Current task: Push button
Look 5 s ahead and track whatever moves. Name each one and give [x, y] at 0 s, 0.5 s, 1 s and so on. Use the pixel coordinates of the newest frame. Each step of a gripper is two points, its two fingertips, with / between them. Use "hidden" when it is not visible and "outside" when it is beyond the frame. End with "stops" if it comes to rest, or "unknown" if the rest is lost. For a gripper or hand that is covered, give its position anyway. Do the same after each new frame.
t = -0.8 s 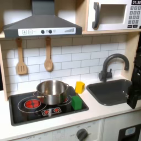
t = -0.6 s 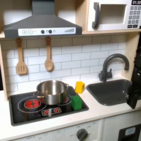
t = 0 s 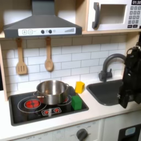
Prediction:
gripper: [123, 105]/[134, 101] [110, 99]/[120, 95] [100, 90]/[101, 89] [88, 80]/[88, 80] [75, 71]/[75, 71] [67, 62]/[67, 62] [62, 50]/[62, 50] [57, 43]/[57, 43] [54, 42]/[54, 42] [52, 36]/[52, 36] [51, 33]/[51, 33]

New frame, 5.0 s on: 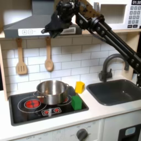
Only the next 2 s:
gripper: [51, 33]/[51, 33] [49, 32]/[49, 32] [47, 33]/[47, 33] stops

